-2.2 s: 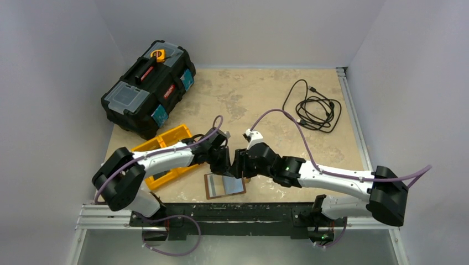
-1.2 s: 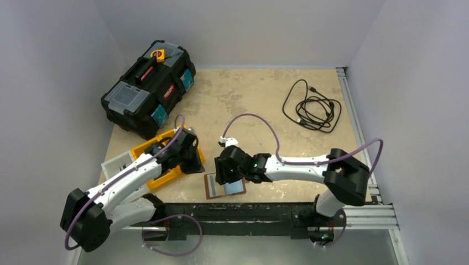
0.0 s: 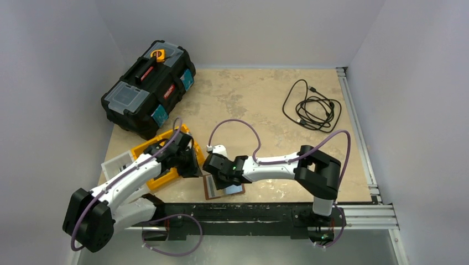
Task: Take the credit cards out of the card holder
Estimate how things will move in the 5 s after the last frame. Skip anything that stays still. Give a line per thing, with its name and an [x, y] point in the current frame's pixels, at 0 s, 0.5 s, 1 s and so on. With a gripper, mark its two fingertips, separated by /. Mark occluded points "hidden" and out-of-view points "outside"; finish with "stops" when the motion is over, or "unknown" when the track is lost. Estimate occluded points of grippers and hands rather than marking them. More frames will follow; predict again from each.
brown card holder: [224, 185] [224, 185] [224, 185] [224, 186] [227, 186] [231, 185] [231, 185] [233, 182] [236, 180] stops
robot's left gripper: [200, 175]/[202, 174] [206, 185]/[208, 184] [210, 184]/[212, 183] [212, 182]/[212, 182] [216, 181]/[216, 181] [225, 178]/[225, 178] [225, 178]/[225, 178] [224, 178]/[225, 178] [221, 179]/[224, 178] [207, 164]/[210, 163] [204, 164]/[208, 163]
robot's right gripper: [217, 185]/[220, 184] [219, 185]/[220, 184] [219, 185]/[220, 184] [216, 184]/[222, 183] [222, 180]/[230, 178] [224, 180]/[234, 178] [223, 185]/[231, 183] [228, 184]/[230, 183] [229, 184]/[234, 183] [222, 188]/[231, 183] [224, 190]/[233, 184]

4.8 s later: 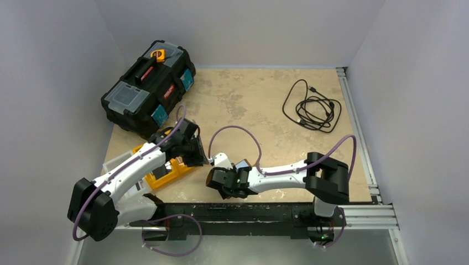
brown card holder: [237, 178] [239, 176] [240, 176] [241, 176] [242, 176] [243, 176] [242, 176] [237, 177] [229, 180] stops
robot's left gripper: [204, 164]/[208, 162] [204, 164]/[207, 163] [205, 165]/[208, 164] [209, 169]/[211, 168] [223, 177]/[225, 177] [226, 178]/[230, 176] [227, 178]/[232, 177] [227, 177]/[232, 175] [229, 173]/[234, 172] stops
robot's right gripper: [224, 189]/[233, 184] [228, 188]/[232, 185] [230, 186]/[230, 186] [231, 179]/[231, 179] [241, 171]/[245, 169] [249, 167]/[258, 165] [250, 165]/[256, 165] [248, 169]/[252, 168] [242, 178]/[246, 178] [241, 173]/[248, 173] [238, 178]/[244, 178]

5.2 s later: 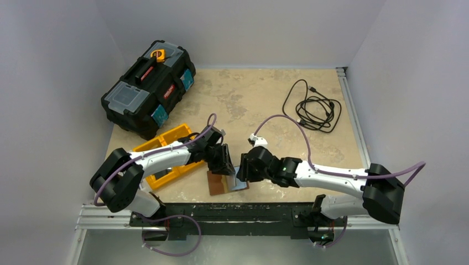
gold credit card: hidden hidden [232, 179] [232, 179] [234, 179] [233, 178] [230, 178] [223, 178] [217, 175] [212, 171] [190, 155]
robot's left gripper: [230, 174]/[234, 172] [228, 174]/[233, 173] [223, 165]/[230, 164] [222, 178]/[226, 178] [224, 179]/[228, 178] [227, 177]/[228, 177] [225, 176]/[225, 176] [218, 175]/[218, 175] [214, 175]/[214, 175] [211, 169]/[211, 169] [186, 144]/[186, 144]
robot's right gripper: [237, 176]/[243, 176] [237, 180]/[240, 180] [238, 182]/[241, 181] [238, 182]/[241, 181] [238, 175]/[242, 175] [240, 175]/[241, 175] [239, 175]/[240, 175] [239, 175]/[240, 175] [239, 175]/[240, 175] [242, 175]/[244, 175] [229, 162]/[240, 161]

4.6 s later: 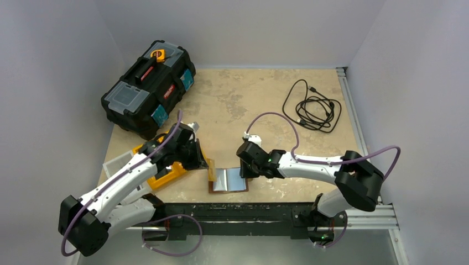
gold credit card: [211, 170] [187, 152] [184, 150] [184, 150] hidden hidden hidden hidden hidden hidden hidden
robot's left gripper: [208, 166]/[208, 166] [184, 143]/[184, 143] [179, 142]/[183, 142] [185, 143]/[196, 141] [202, 178]/[214, 177] [207, 182]/[218, 181] [215, 182]/[216, 182] [220, 174]/[220, 174] [232, 177]/[239, 177] [235, 178]/[246, 176] [232, 174]/[245, 173]
robot's right gripper: [240, 174]/[243, 173] [229, 162]/[241, 161] [231, 162]/[243, 160] [236, 161]/[250, 160] [244, 169]/[258, 167] [247, 174]/[256, 173] [252, 174]/[252, 174] [248, 174]/[248, 174] [245, 173]/[245, 173] [248, 173]/[248, 173] [246, 173]/[250, 173]

